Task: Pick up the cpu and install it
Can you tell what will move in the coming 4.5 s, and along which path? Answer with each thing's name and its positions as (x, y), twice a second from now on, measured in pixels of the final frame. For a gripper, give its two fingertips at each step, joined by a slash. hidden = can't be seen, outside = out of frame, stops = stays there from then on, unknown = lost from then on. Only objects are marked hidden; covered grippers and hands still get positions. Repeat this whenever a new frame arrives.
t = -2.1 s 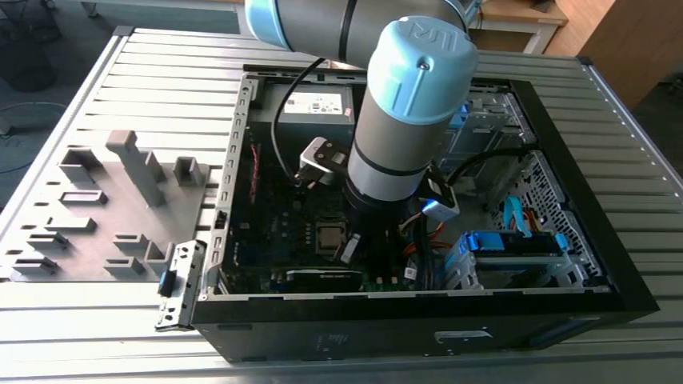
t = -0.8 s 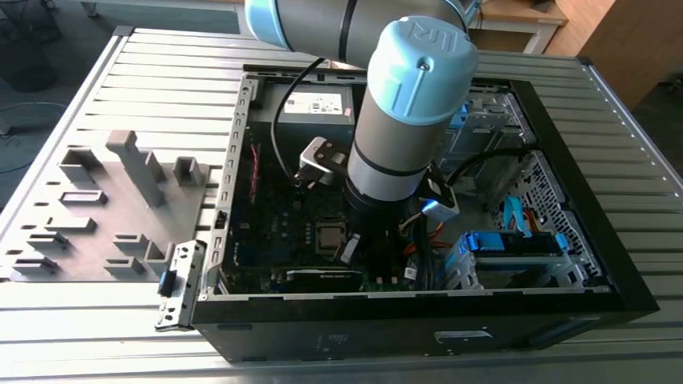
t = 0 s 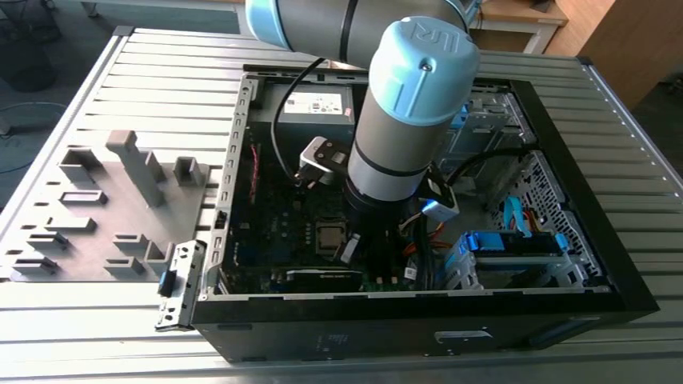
gripper: (353, 256)/(352, 256) (352, 256)/(352, 256) (353, 256)/(353, 256) (354, 256)/(354, 256) (355, 253)/(355, 253) (357, 248)/(356, 248) (359, 241)/(358, 241) (358, 235)/(358, 235) (352, 226)/(352, 226) (338, 225)/(337, 225)

